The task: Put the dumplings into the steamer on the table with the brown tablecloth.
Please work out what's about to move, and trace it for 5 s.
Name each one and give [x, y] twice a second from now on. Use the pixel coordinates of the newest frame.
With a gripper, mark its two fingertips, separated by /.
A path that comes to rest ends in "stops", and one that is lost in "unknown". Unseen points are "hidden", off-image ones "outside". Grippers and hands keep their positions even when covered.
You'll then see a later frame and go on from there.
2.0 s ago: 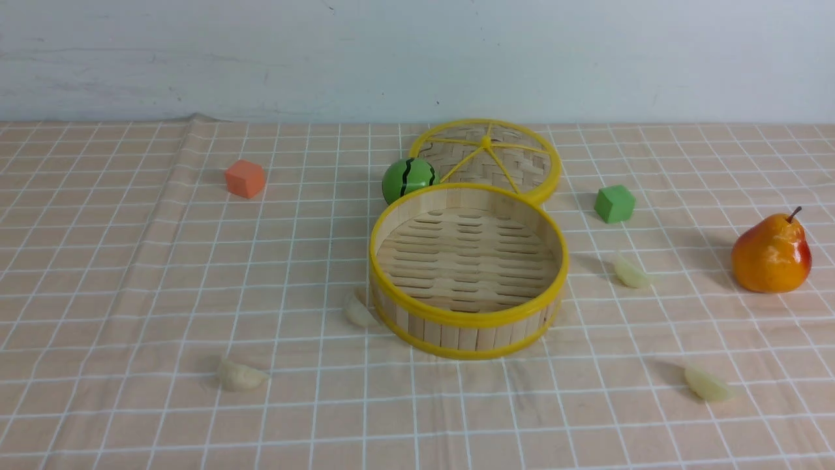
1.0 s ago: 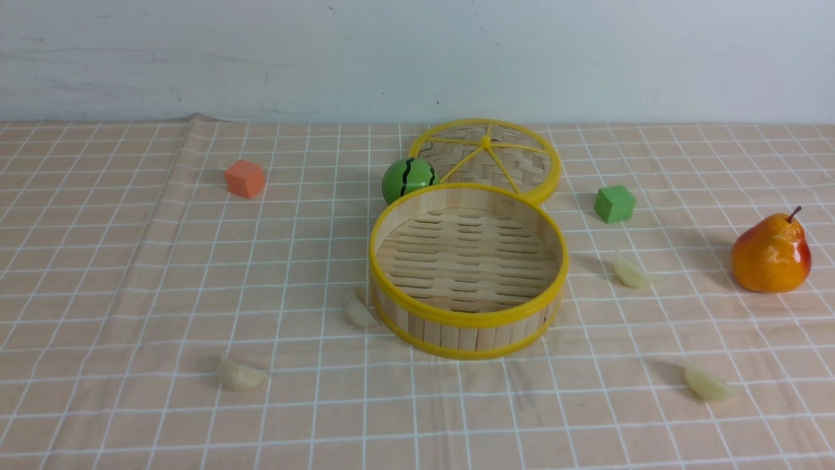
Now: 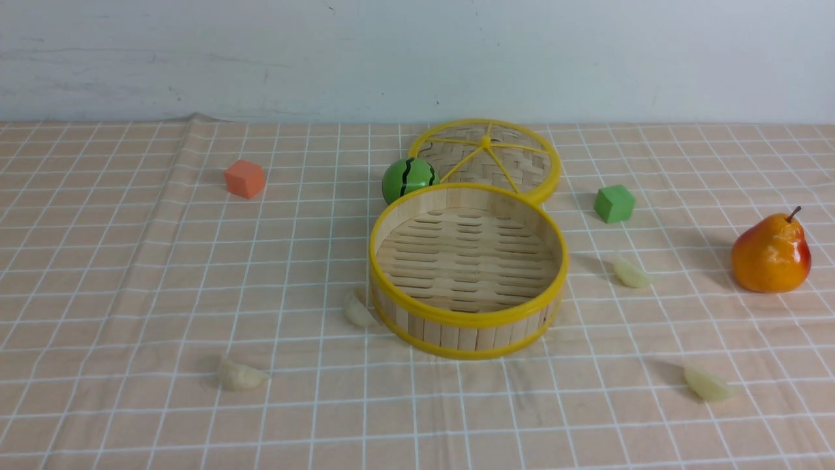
robot's left gripper: outside outside outside outside outside outside outside [102, 319]/[133, 307] [202, 351]/[230, 342] [310, 298]/[334, 293] [329, 309]/[368, 306]
robot's right gripper: outside outside outside outside outside outside outside outside [714, 395]/[718, 394] [682, 408]/[685, 407] [679, 405]/[683, 404]

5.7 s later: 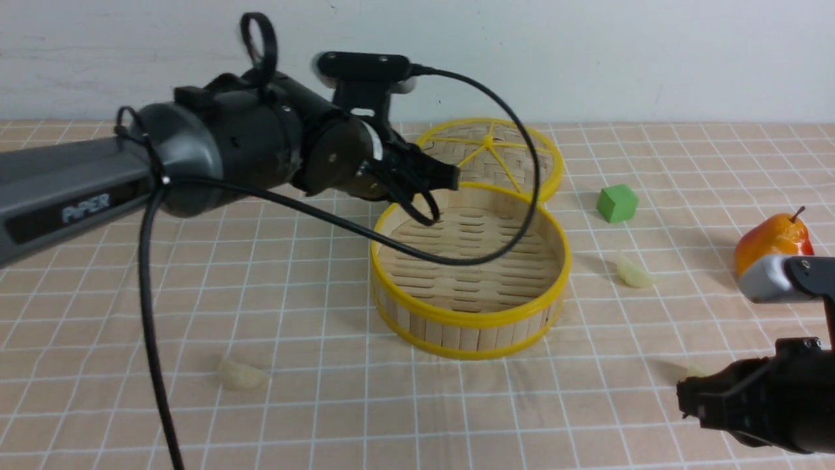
white dumpling: [241, 375] [241, 375] [241, 375] [241, 375] [260, 352] [350, 304] [442, 285] stops
pale green dumpling: [631, 273] [631, 273] [631, 273] [631, 273] [631, 273] [631, 273] [631, 273] [631, 273] [634, 275] [557, 226] [506, 222]
robot's left gripper: [402, 183]/[419, 186] [430, 231]/[461, 241] [279, 149]/[340, 160] [202, 354]/[262, 342] [215, 378]/[254, 370] [382, 236]/[403, 236] [420, 279]/[452, 296] [349, 126]/[367, 132] [109, 287]/[109, 287] [40, 464]/[41, 464] [88, 465]/[88, 465]
robot's right gripper: [678, 399]/[685, 398] [669, 402]/[677, 402] [667, 405]/[677, 405] [662, 404]/[673, 403] [654, 409]/[666, 409] [646, 424]/[659, 425] [635, 438]/[648, 437] [655, 255]/[689, 255] [607, 277]/[637, 265] [566, 205]/[580, 197] [476, 238]/[498, 222]

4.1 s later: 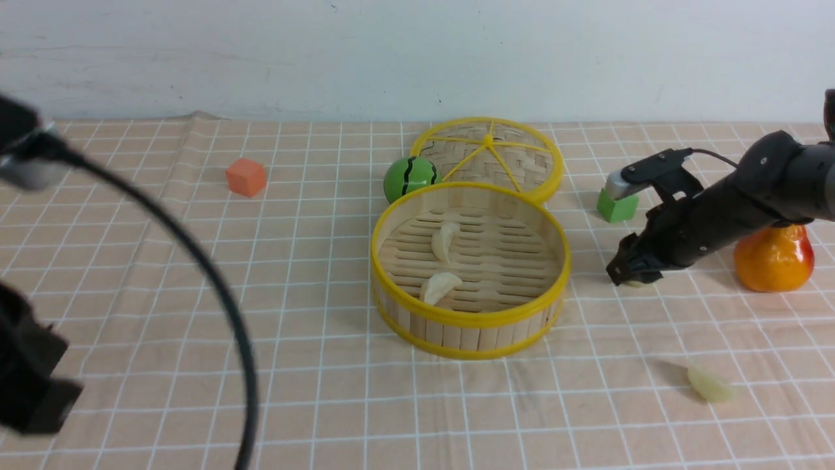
pale green dumpling: [634, 275] [537, 213] [502, 229] [495, 235] stops
pale green dumpling: [707, 385] [707, 385] [707, 385] [709, 386] [691, 361] [585, 286] [499, 268] stops
robot's left gripper: [53, 348]/[53, 348] outside [88, 462]/[88, 463] [91, 442]/[91, 442] [107, 436]/[108, 436] [116, 426]/[118, 427] [113, 429]/[116, 432] stops
robot's right gripper: [611, 277]/[634, 265] [517, 186]/[531, 177] [474, 234]/[502, 213] [655, 269]/[691, 255] [693, 394]/[716, 383] [557, 272]/[575, 262] [485, 270]/[515, 255] outside outside outside outside

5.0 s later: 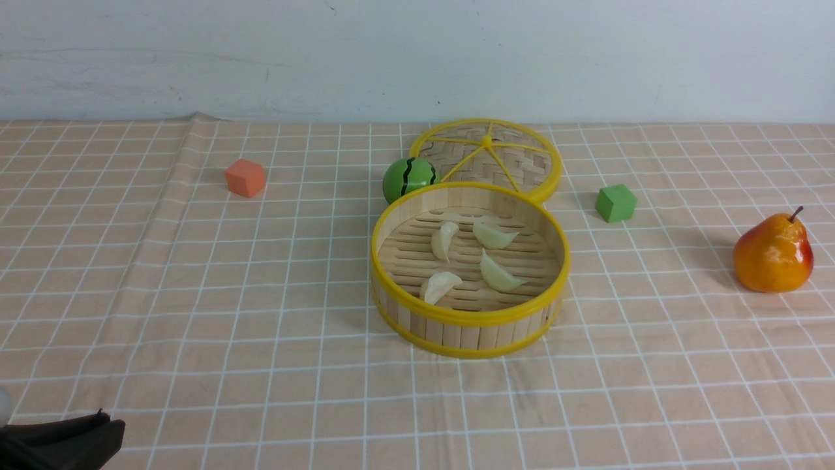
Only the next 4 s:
robot's left gripper: [109, 431]/[117, 435] [106, 433]/[116, 438] [105, 433]/[117, 439] [110, 469]/outside outside outside stops

